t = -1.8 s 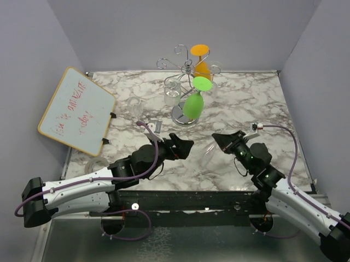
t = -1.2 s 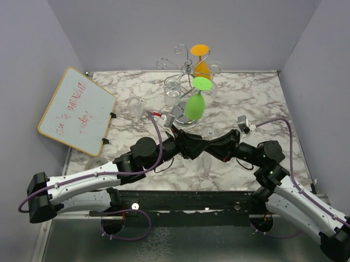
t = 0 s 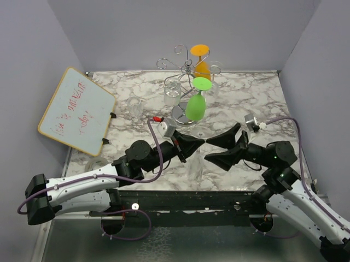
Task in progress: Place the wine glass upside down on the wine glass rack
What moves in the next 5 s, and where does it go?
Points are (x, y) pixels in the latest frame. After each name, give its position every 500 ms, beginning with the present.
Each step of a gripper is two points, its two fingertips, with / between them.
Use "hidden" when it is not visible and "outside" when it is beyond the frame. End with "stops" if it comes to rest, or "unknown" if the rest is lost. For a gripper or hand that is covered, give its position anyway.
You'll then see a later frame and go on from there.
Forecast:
clear champagne flute: (196, 157) (195, 153) (193, 149) (191, 148) (190, 147) (172, 134) (149, 111) (146, 96) (156, 90) (161, 86) (163, 83)
robot's left gripper: (204, 140)/(204, 140) (199, 136)/(199, 136) (201, 138)/(201, 138) (198, 135)/(203, 143) (200, 144)/(200, 144) (180, 132)/(180, 132) (146, 102)/(147, 103) (145, 81)/(145, 81) (161, 78)/(162, 78) (167, 81)/(167, 81) (169, 74)/(169, 75)
robot's right gripper: (205, 155)/(206, 140) (207, 131)/(209, 132) (205, 132)/(204, 133) (205, 135)/(205, 135) (206, 134)/(205, 135) (213, 126)/(209, 134) (213, 126)/(210, 133) (216, 126)/(215, 133) (218, 125)/(218, 130) (221, 122)/(221, 127) (217, 122)/(219, 128)

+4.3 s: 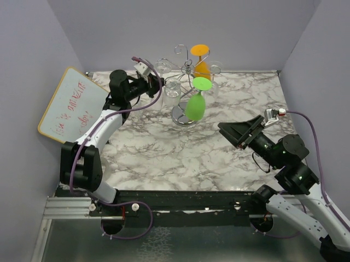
clear champagne flute: (160, 87) (162, 84) (164, 82) (163, 80) (160, 82) (161, 82) stops
robot's left gripper: (165, 80)/(166, 80) (169, 75)/(169, 76) (168, 74)/(169, 75) (164, 69)/(165, 70) (162, 74)/(162, 74) (163, 75)/(166, 77) (155, 83)/(162, 88) (134, 91)/(146, 93) (139, 101)/(145, 101) (139, 97)/(145, 98) (140, 103)/(143, 103)
robot's right gripper: (219, 123)/(220, 129) (218, 121)/(220, 127) (216, 122)/(218, 128) (216, 123)/(218, 129) (216, 124)/(218, 130) (217, 125)/(218, 131) (222, 126)/(223, 132) (225, 126)/(228, 132) stops

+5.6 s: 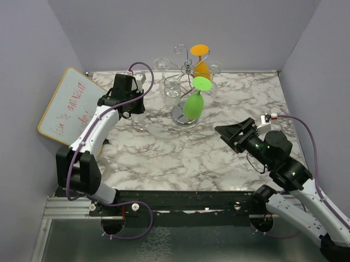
clear wine glass: (138, 116) (166, 137) (192, 158) (209, 154) (211, 149) (211, 148) (213, 142) (214, 142) (213, 146) (213, 149) (211, 152)
robot's left gripper: (145, 109)/(145, 109) (163, 133)/(163, 133) (188, 155)/(188, 155) (208, 157)/(208, 157) (209, 153)/(209, 153) (207, 155)/(211, 159) (190, 149)/(205, 162) (187, 142)/(202, 153) (202, 130)/(214, 138) (210, 130)/(219, 142) (214, 132)/(220, 143)
robot's right gripper: (216, 127)/(221, 135) (210, 142)/(213, 152) (205, 145)/(206, 154) (213, 146)/(213, 154) (211, 144)/(211, 151) (210, 145)/(210, 145) (215, 130)/(215, 130) (215, 131)/(215, 131) (212, 137)/(212, 137) (209, 141)/(209, 141) (207, 145)/(207, 145)

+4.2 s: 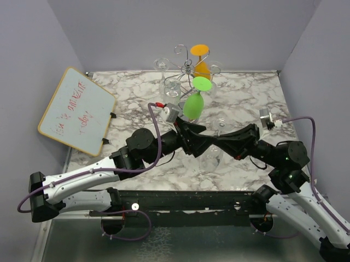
clear wine glass: (213, 147) (212, 150) (211, 153) (210, 155) (208, 153) (199, 147) (195, 143) (193, 145) (190, 142) (170, 124) (151, 99)
robot's left gripper: (207, 128)/(217, 138) (214, 133)/(219, 140) (212, 132)/(217, 143) (216, 136)/(219, 141) (221, 142)/(221, 142) (208, 138)/(208, 138) (205, 138)/(206, 138) (203, 138)/(205, 144) (203, 141)/(203, 141) (175, 121)/(176, 121) (137, 90)/(137, 90)
robot's right gripper: (212, 138)/(212, 138) (207, 143)/(207, 142) (207, 146)/(207, 146) (206, 148)/(206, 148) (208, 153)/(207, 140) (214, 140)/(214, 131) (206, 133)/(206, 134) (209, 134)/(209, 134) (209, 132)/(208, 134) (212, 126)/(213, 130) (212, 124)/(216, 128)

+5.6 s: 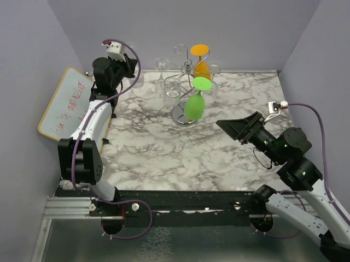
clear wine glass: (135, 68) (153, 56) (163, 64) (171, 62) (173, 64) (176, 65) (178, 64) (178, 64) (177, 65) (174, 63) (177, 65)
robot's left gripper: (136, 59)/(136, 59) (155, 50)/(155, 50) (167, 61)/(167, 61) (173, 59)/(173, 59) (175, 61)/(175, 61) (178, 63)/(178, 63) stops
robot's right gripper: (218, 121)/(223, 123) (218, 116)/(225, 118) (213, 112)/(220, 116) (212, 113)/(219, 117) (211, 113)/(218, 118) (209, 114)/(216, 118) (209, 114)/(216, 118) (205, 114)/(213, 119) (204, 115)/(213, 119) (204, 114)/(212, 119) (200, 91)/(210, 95)

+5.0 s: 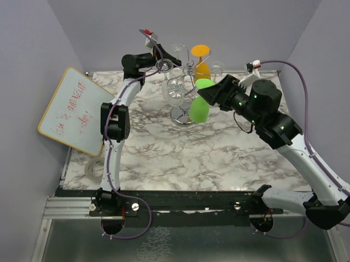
clear champagne flute: (166, 81) (166, 81) (166, 81) (164, 83) (162, 85) stops
robot's left gripper: (180, 62)/(180, 62) (180, 62)/(180, 62) (180, 63)/(180, 63) (180, 63)/(180, 63) (180, 65)/(180, 65) (178, 63)/(178, 63) (176, 57)/(176, 57) (171, 58)/(171, 58) (168, 58)/(169, 61) (160, 61)/(163, 66) (135, 63)/(143, 66)
robot's right gripper: (200, 91)/(210, 94) (193, 60)/(208, 63) (185, 63)/(200, 64) (183, 63)/(192, 63) (181, 65)/(188, 64) (180, 65)/(186, 64) (179, 65)/(185, 64) (179, 65)/(186, 64) (179, 65)/(185, 64) (176, 65)/(188, 64) (188, 62)/(204, 62)

